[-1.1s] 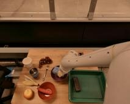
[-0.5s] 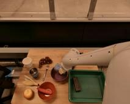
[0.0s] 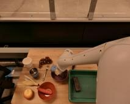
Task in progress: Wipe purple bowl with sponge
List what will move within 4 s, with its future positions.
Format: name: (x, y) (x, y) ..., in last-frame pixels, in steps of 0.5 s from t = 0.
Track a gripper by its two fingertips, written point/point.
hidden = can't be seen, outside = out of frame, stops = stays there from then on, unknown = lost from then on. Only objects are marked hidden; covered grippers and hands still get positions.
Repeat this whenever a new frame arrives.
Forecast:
blue sponge: (54, 69) (60, 71) (61, 69) (56, 64) (56, 70) (59, 70) (59, 65) (57, 65) (57, 71)
green tray: (89, 86) (90, 87) (91, 87) stops
robot's right gripper: (60, 71)/(61, 71) (68, 75)/(68, 75) (70, 72)/(70, 72) (63, 67)/(63, 66) (63, 72)/(63, 71) (66, 75)/(67, 74) (66, 66)/(66, 66) (62, 68)/(62, 68) (66, 74)/(66, 73)

